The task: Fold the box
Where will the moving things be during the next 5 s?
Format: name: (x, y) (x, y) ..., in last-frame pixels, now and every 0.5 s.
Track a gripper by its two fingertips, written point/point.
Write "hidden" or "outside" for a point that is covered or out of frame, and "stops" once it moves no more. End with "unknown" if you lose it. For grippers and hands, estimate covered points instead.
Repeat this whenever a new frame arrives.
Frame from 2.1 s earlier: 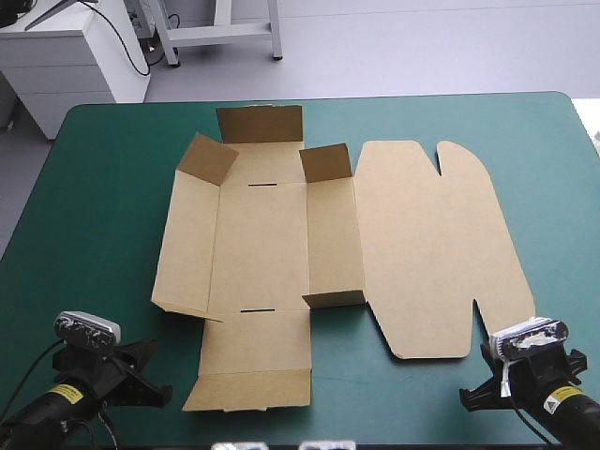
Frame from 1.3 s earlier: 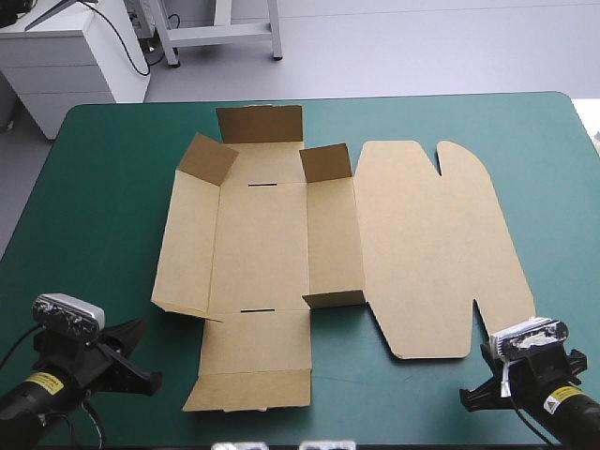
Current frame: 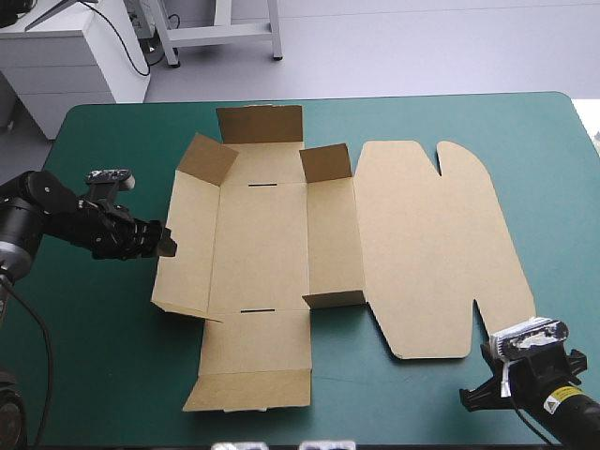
brown cardboard box: (337, 256) (337, 256) (339, 256) (341, 256) (343, 248) (353, 225) (377, 247) (365, 268) (348, 278) (332, 287) (327, 292)
left gripper: (175, 247)/(165, 253) (198, 260)/(166, 272) (201, 266)/(181, 273) (203, 269)/(196, 271) (206, 248)/(201, 250) (220, 196)/(214, 198) (252, 177)/(248, 176) (275, 168)/(272, 164) (279, 172)/(278, 167) (283, 176)/(283, 170) (277, 179)/(277, 174)
right gripper: (481, 346)/(486, 343) (481, 346)/(486, 343) (481, 346)/(486, 343) (481, 346)/(486, 343) (481, 346)/(486, 343) (481, 346)/(486, 343) (481, 346)/(486, 343) (482, 340)/(487, 338) (487, 322)/(492, 320) (491, 300)/(497, 297) (491, 241)/(496, 237)

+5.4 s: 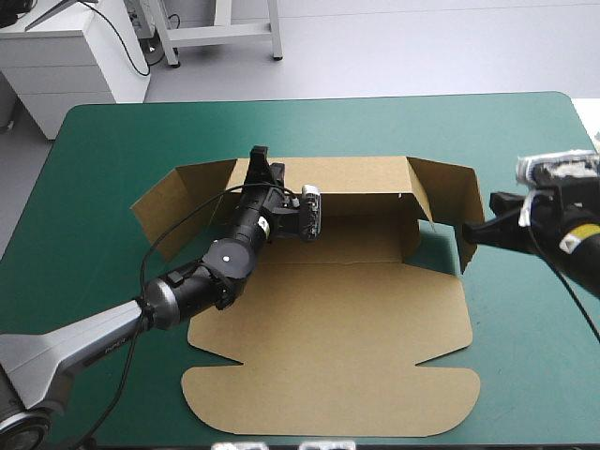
brown cardboard box: (322, 295) (319, 295) (315, 296) (311, 297) (307, 298) (299, 299) (294, 300) (299, 300) (303, 301) (308, 302) (326, 302)
left gripper: (273, 182)/(273, 176) (269, 181)/(269, 175) (268, 182)/(268, 176) (267, 182)/(267, 177) (267, 183)/(267, 177) (270, 183)/(270, 178) (272, 183)/(272, 177) (273, 178)/(273, 173) (275, 177)/(275, 172) (279, 190)/(277, 174) (288, 217)/(278, 179)
right gripper: (490, 199)/(495, 194) (439, 167)/(444, 165) (424, 173)/(428, 171) (417, 188)/(419, 185) (408, 204)/(410, 200) (396, 229)/(397, 225) (384, 246)/(386, 243) (380, 231)/(383, 227) (378, 219)/(387, 214) (384, 211)/(402, 206) (395, 201)/(409, 198)

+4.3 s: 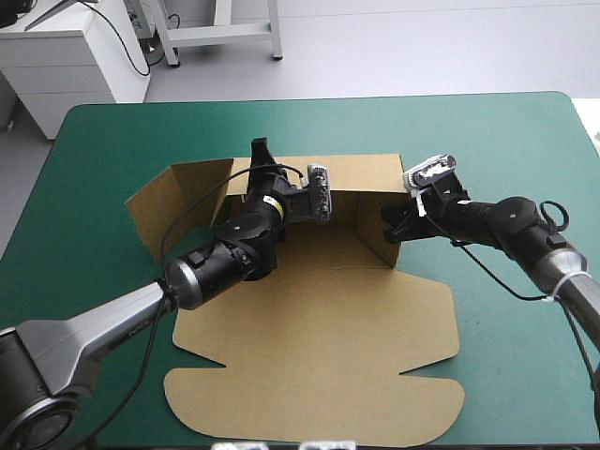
brown cardboard box: (304, 303) (318, 302) (342, 302) (343, 302) (350, 306) (351, 304) (353, 301) (354, 298) (354, 307) (344, 306) (341, 301)
left gripper: (277, 181)/(277, 175) (285, 208)/(278, 173) (292, 234)/(278, 190) (224, 185)/(194, 160) (126, 194)/(90, 183) (123, 191)/(96, 182) (119, 187)/(102, 182) (115, 184)/(108, 181) stops
right gripper: (381, 214)/(400, 208) (390, 204)/(405, 200) (406, 195)/(415, 192) (406, 195)/(415, 192) (409, 197)/(418, 194) (404, 196)/(418, 193) (400, 195)/(417, 192) (396, 194)/(417, 190) (396, 191)/(425, 187) (405, 228)/(439, 222) (414, 228)/(438, 223)

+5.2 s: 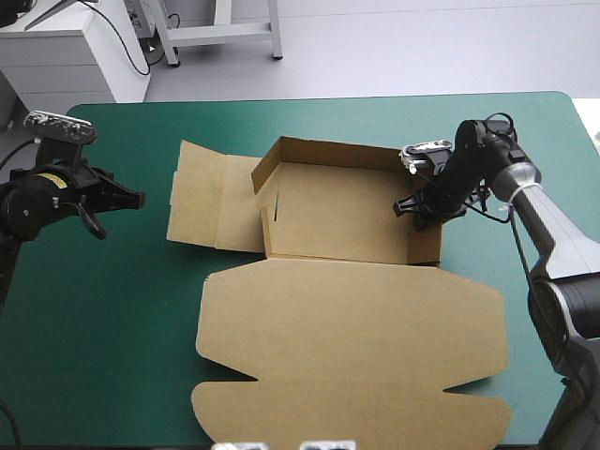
brown cardboard box: (339, 299) (340, 301) (363, 285) (359, 300) (365, 302) (364, 303) (358, 296) (349, 280) (356, 282) (363, 279) (353, 272)
left gripper: (114, 183)/(110, 181) (114, 183)/(110, 181) (115, 184)/(111, 182) (115, 185)/(111, 183) (115, 185)/(111, 183) (115, 185)/(111, 183) (106, 205)/(102, 203) (151, 217)/(148, 214) (190, 206)/(189, 203) (221, 192)/(220, 188) (230, 193)/(229, 189)
right gripper: (417, 229)/(438, 223) (417, 229)/(438, 223) (406, 198)/(432, 192) (413, 188)/(438, 183) (421, 205)/(439, 200) (426, 219)/(439, 214) (427, 206)/(439, 202) (440, 193)/(449, 190) (441, 194)/(450, 191) (434, 190)/(444, 188) (415, 181)/(425, 178)

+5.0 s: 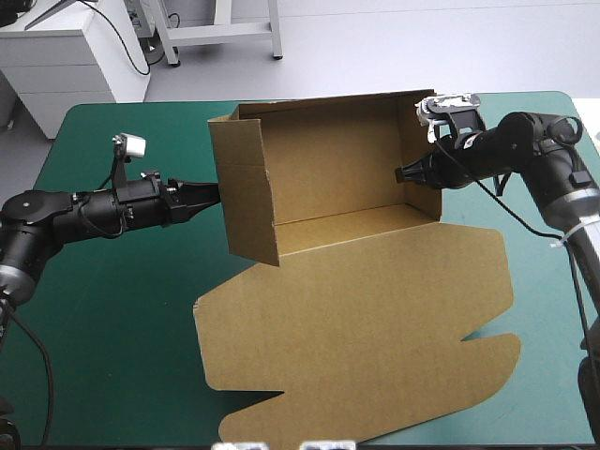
brown cardboard box: (353, 272) (350, 271) (343, 268) (336, 265) (327, 262) (313, 258) (308, 257) (306, 257) (303, 262) (303, 275) (308, 296)
left gripper: (230, 193)/(229, 189) (241, 198)/(239, 192) (248, 190)/(241, 184) (255, 181)/(244, 175) (255, 174)/(240, 168) (242, 169)/(223, 164) (230, 168)/(212, 166) (220, 169)/(209, 168) (215, 169)/(208, 168) (220, 178)/(212, 177) (234, 204)/(225, 203)
right gripper: (415, 181)/(425, 178) (409, 179)/(418, 176) (403, 177)/(413, 175) (398, 176)/(407, 173) (391, 174)/(400, 172) (383, 171)/(392, 169) (379, 170)/(388, 168) (376, 170)/(386, 168) (374, 173)/(383, 171) (376, 187)/(386, 185) (383, 216)/(392, 214)

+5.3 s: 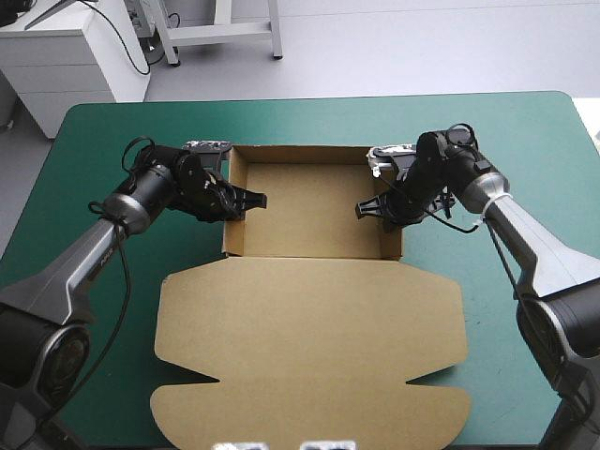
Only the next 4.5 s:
brown cardboard box: (311, 307) (315, 307) (318, 307) (293, 312) (291, 317) (289, 322) (290, 320) (293, 316) (331, 321) (388, 291)
left gripper: (241, 217)/(232, 217) (249, 218)/(239, 217) (246, 223)/(236, 222) (239, 222)/(228, 220) (211, 204)/(194, 197) (183, 185)/(160, 173) (154, 234)/(135, 225) (125, 301)/(112, 296) (119, 306)/(110, 302) (120, 308)/(111, 305)
right gripper: (386, 231)/(396, 229) (391, 232)/(400, 231) (389, 229)/(398, 227) (370, 219)/(388, 215) (373, 212)/(391, 208) (376, 205)/(393, 202) (373, 215)/(390, 212) (369, 230)/(385, 227) (383, 224)/(394, 221) (422, 181)/(432, 178)

